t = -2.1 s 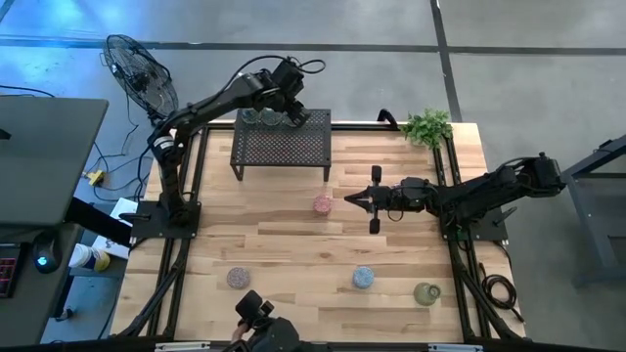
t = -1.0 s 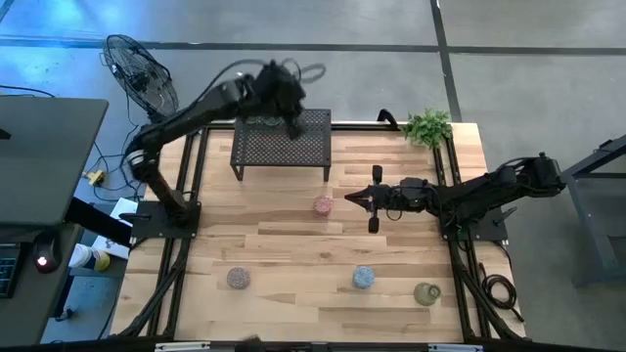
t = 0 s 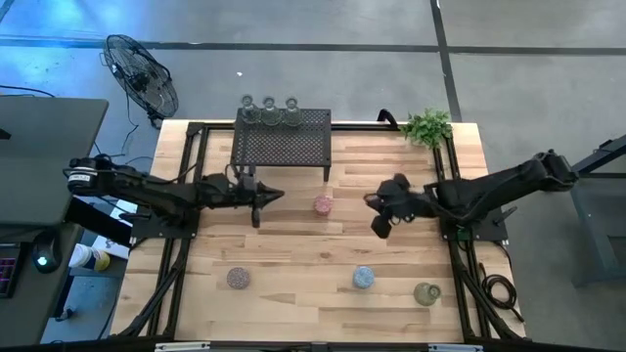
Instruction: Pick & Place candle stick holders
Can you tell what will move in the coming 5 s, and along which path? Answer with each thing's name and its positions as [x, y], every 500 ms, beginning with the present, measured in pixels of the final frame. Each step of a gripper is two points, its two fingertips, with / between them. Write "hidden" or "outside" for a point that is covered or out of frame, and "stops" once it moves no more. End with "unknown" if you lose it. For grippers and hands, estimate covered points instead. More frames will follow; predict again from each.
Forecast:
green glass candlestick holder: [426, 293] [426, 293] hidden hidden hidden hidden hidden hidden hidden hidden [350, 191]
robot's right gripper: [367, 205]/[367, 205] [405, 249]/[405, 249] [432, 291]/[443, 286] [429, 298]/[446, 285] [427, 300]/[440, 290] [417, 293]/[425, 286] [366, 235]/[372, 227] [343, 170]/[347, 161] [354, 190]/[357, 181] [349, 194]/[353, 182] [350, 184]/[354, 174]

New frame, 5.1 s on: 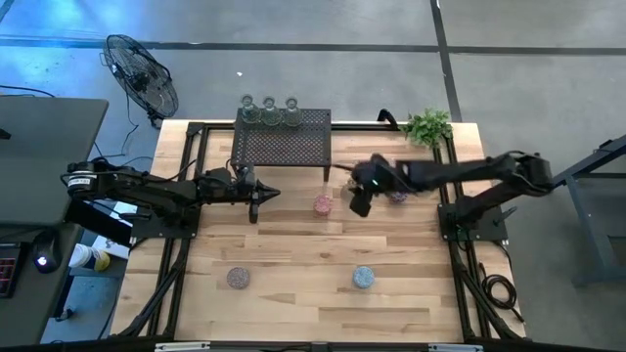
green glass candlestick holder: [350, 191] [350, 191] [350, 190] [350, 189] [354, 156] [326, 121] [319, 114] stops
robot's right gripper: [349, 189]/[352, 183] [356, 195]/[361, 189] [346, 190]/[356, 179] [344, 185]/[349, 179] [353, 140]/[360, 134] [316, 109]/[321, 102] [313, 105]/[319, 99] [310, 107]/[316, 101] [310, 108]/[316, 101] [309, 108]/[318, 98] [316, 89]/[326, 78]

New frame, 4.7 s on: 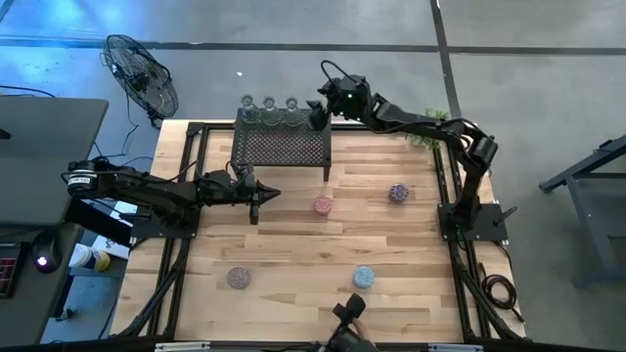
robot's right gripper: [309, 101]/[319, 90] [328, 102]/[334, 94] [353, 165]/[354, 164] [382, 188]/[382, 188] [406, 190]/[408, 190] [393, 188]/[409, 185] [389, 189]/[406, 183] [385, 193]/[402, 188] [384, 194]/[400, 188] [385, 196]/[402, 189] [384, 202]/[403, 193]

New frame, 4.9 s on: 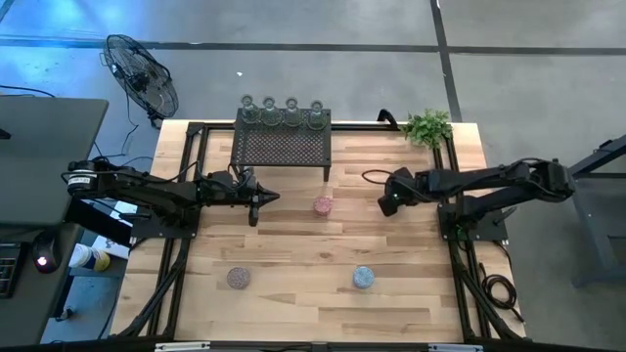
purple patterned candle tin: hidden hidden hidden [364, 168] hidden hidden hidden hidden [316, 139] stops
robot's left gripper: [280, 196]/[280, 196] [280, 196]/[280, 196] [280, 196]/[280, 196] [280, 196]/[280, 196] [280, 195]/[280, 195] [280, 195]/[280, 195] [280, 195]/[280, 195] [280, 195]/[280, 195] [280, 195]/[280, 195] [280, 198]/[280, 198] [305, 208]/[305, 208]
robot's right gripper: [385, 201]/[404, 192] [386, 201]/[401, 193] [378, 200]/[391, 192] [344, 162]/[357, 151] [313, 147]/[324, 134] [311, 146]/[322, 133] [311, 146]/[321, 132] [309, 144]/[320, 129] [317, 146]/[326, 131] [337, 194]/[337, 192] [348, 180]/[348, 179]

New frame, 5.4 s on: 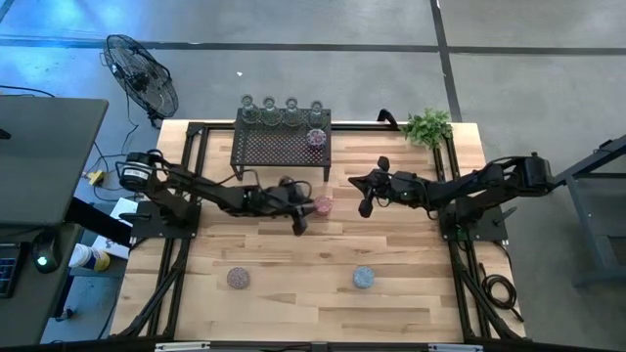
pink patterned candle tin: [323, 204] [323, 204] [323, 204] [323, 204] [323, 204] [320, 204] [310, 197] [299, 161] [292, 136] stops
robot's left gripper: [314, 201]/[317, 207] [318, 194]/[329, 213] [317, 191]/[328, 210] [320, 193]/[329, 213] [320, 194]/[329, 213] [320, 195]/[327, 210] [312, 195]/[318, 211] [289, 139]/[301, 151] [289, 129]/[301, 140] stops

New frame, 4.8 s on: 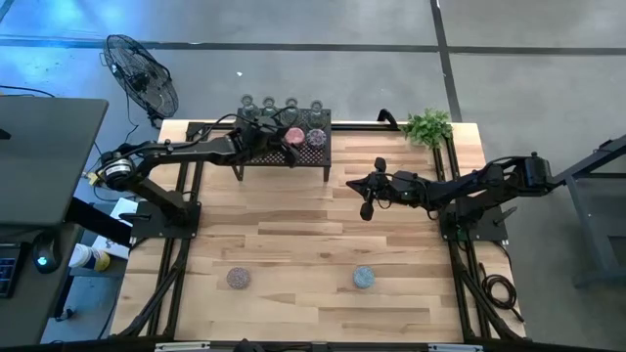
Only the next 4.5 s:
blue patterned candle tin: [363, 277] [363, 277] [363, 277] [363, 277] [363, 277] [363, 277] [359, 276] [355, 273] [348, 268] [344, 267]
robot's left gripper: [290, 130]/[303, 143] [287, 125]/[300, 139] [283, 151]/[287, 159] [282, 196]/[282, 198] stops
robot's right gripper: [346, 183]/[346, 183] [346, 183]/[346, 183] [346, 183]/[346, 183] [349, 225]/[349, 225] [367, 273]/[370, 263] [365, 287]/[372, 263] [362, 287]/[366, 267] [358, 282]/[361, 266] [351, 280]/[354, 262] [344, 280]/[346, 260]

